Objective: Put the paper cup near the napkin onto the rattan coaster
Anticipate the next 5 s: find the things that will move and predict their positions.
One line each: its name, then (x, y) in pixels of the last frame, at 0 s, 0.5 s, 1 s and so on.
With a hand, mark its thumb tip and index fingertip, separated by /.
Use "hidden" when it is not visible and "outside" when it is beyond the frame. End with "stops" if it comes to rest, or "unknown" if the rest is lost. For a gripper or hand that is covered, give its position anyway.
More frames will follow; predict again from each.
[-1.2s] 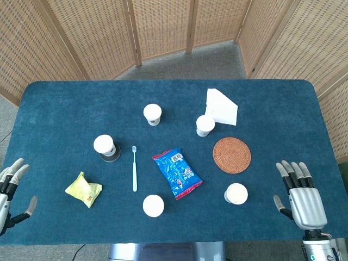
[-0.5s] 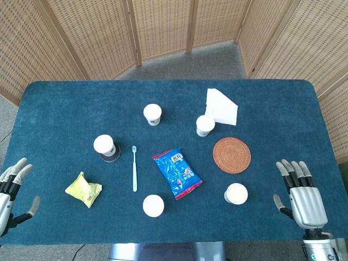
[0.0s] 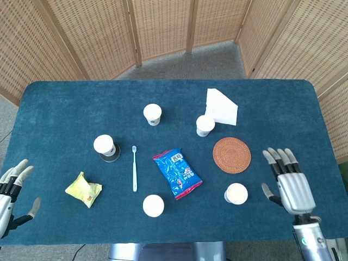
white paper cup: (205, 126) (205, 126) (205, 126) (205, 126) (205, 126) (205, 127) (207, 130) (220, 135) (239, 147) (237, 151) (236, 151)
left robot hand: (39, 198)/(33, 167) (39, 196)/(33, 165) (39, 193)/(34, 163) (37, 194)/(32, 164) (35, 195)/(29, 166) (37, 194)/(32, 165) (38, 193)/(33, 164) (45, 191)/(41, 162) (50, 191)/(47, 162) (48, 192)/(45, 163) (46, 193)/(43, 164)
right robot hand: (263, 184)/(264, 151) (227, 154)/(223, 121) (208, 140)/(201, 110) (205, 137)/(197, 111) (206, 136)/(199, 112) (207, 137)/(200, 114) (210, 140)/(203, 118) (225, 145)/(218, 123) (244, 158)/(238, 135) (241, 162)/(236, 138) (239, 162)/(234, 137)

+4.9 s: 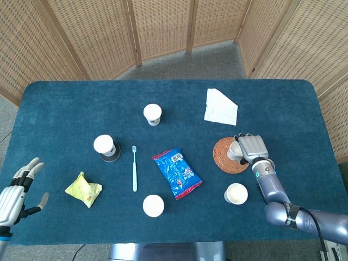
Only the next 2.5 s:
left robot hand: (47, 192)/(43, 164) (45, 194)/(41, 164) (41, 194)/(36, 164) (39, 193)/(33, 164) (39, 194)/(33, 165) (41, 202)/(36, 171)
right robot hand: (240, 162)/(234, 138) (238, 163)/(232, 136) (236, 164)/(229, 134) (247, 158)/(243, 125) (277, 149)/(283, 117) (297, 167)/(304, 136)

